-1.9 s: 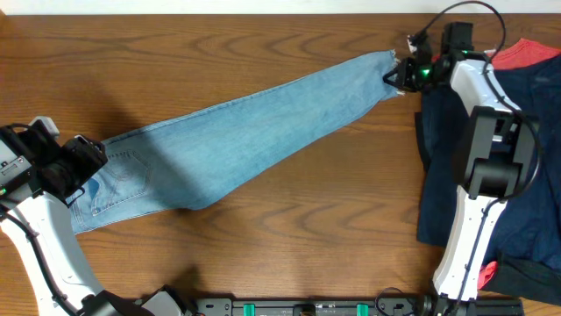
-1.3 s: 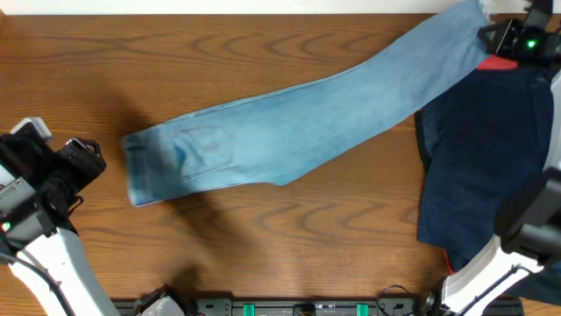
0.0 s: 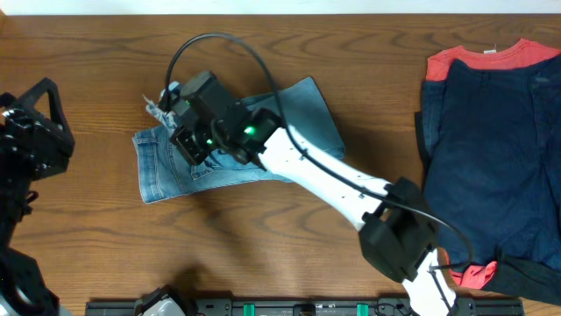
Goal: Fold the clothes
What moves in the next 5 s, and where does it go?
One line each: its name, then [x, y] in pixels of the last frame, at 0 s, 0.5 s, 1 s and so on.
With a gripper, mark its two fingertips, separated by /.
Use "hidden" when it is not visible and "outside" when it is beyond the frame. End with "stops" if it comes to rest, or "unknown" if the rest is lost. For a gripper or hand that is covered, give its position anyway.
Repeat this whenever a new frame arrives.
light blue jeans: [240, 142] [241, 142] [242, 142] [248, 142] [276, 139] [280, 139] [283, 138] [271, 147] [242, 157] [231, 149] [221, 153]
robot's left gripper: [12, 96]/[48, 84] [18, 98]/[52, 85] [66, 132]/[95, 109] [98, 142]/[131, 118] [136, 152]/[172, 137] [179, 181]/[209, 167] [197, 184]/[224, 168] [214, 186]/[216, 185] [145, 174]/[147, 174] [162, 164]/[165, 164] [162, 167]/[165, 167]
robot's right gripper: [172, 141]/[172, 141] [151, 155]/[161, 143] [310, 110]/[315, 110] [324, 154]/[324, 154] [364, 145]/[364, 145] [365, 145]/[365, 145] [365, 145]/[365, 145] [365, 148]/[365, 148] [368, 135]/[368, 135] [294, 132]/[294, 132] [213, 175]/[213, 175]

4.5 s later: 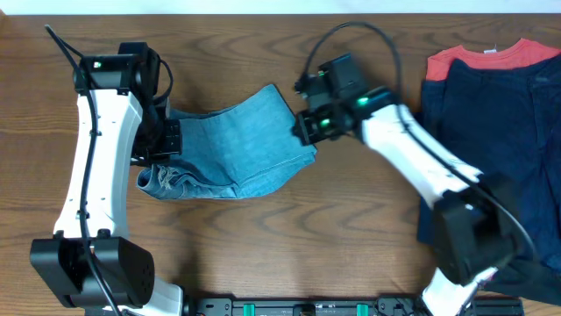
light blue jeans: [231, 149] [221, 153] [219, 154] [228, 150] [241, 145] [259, 137] [265, 132] [267, 129] [266, 129] [262, 126] [260, 123]
robot's left gripper: [162, 164]/[165, 164] [162, 167]/[165, 167] [162, 167]/[165, 167] [171, 164]/[174, 163] [183, 152]/[186, 152] [232, 122]/[240, 121] [243, 130]/[275, 129] [200, 117]/[221, 115] [238, 167]/[248, 166] [229, 168]/[241, 167] [208, 147]/[232, 131]
robot's right gripper: [294, 132]/[294, 132] [213, 175]/[213, 175] [217, 178]/[217, 178] [302, 137]/[302, 137] [309, 146]/[309, 146] [311, 147]/[311, 147] [319, 152]/[322, 152] [309, 107]/[315, 106] [303, 142]/[303, 142] [304, 144]/[304, 144] [294, 112]/[296, 111]

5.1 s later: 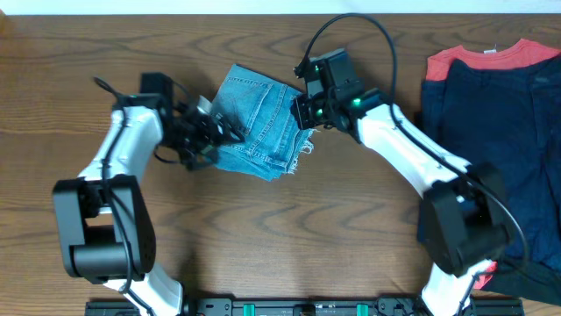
light blue jeans: [259, 122] [259, 120] [259, 118] [234, 117] [171, 119] [121, 120] stops
robot's left gripper: [219, 158]/[245, 140] [239, 172]/[260, 147] [242, 151]/[253, 130] [245, 148]/[247, 146] [134, 120]/[135, 118] [112, 167]/[125, 137] [95, 123]/[135, 112] [140, 167]/[195, 184] [134, 177]/[191, 191] stops
robot's right gripper: [291, 111]/[294, 110] [290, 133]/[292, 133] [291, 137]/[293, 137] [298, 149]/[299, 148] [310, 113]/[312, 113] [313, 118]/[313, 118] [333, 97]/[336, 97] [377, 136]/[434, 125] [387, 159]/[444, 146] [389, 166]/[446, 152] [415, 143]/[478, 129]

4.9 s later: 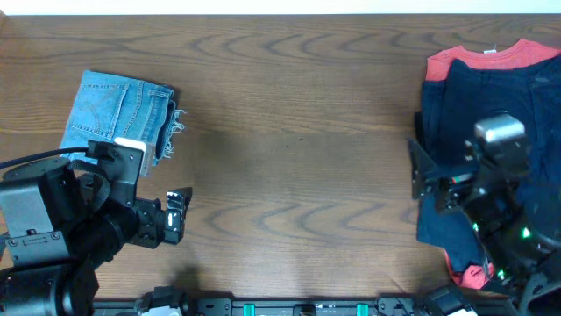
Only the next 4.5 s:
robot's left gripper: [134, 178]/[190, 191] [133, 178]/[190, 191] [133, 178]/[190, 191] [133, 178]/[190, 191] [136, 175]/[193, 192] [135, 132]/[196, 153] [155, 168]/[209, 185] [173, 172]/[219, 186] stops
robot's right gripper: [410, 139]/[473, 121] [409, 180]/[463, 171] [398, 179]/[446, 174] stops

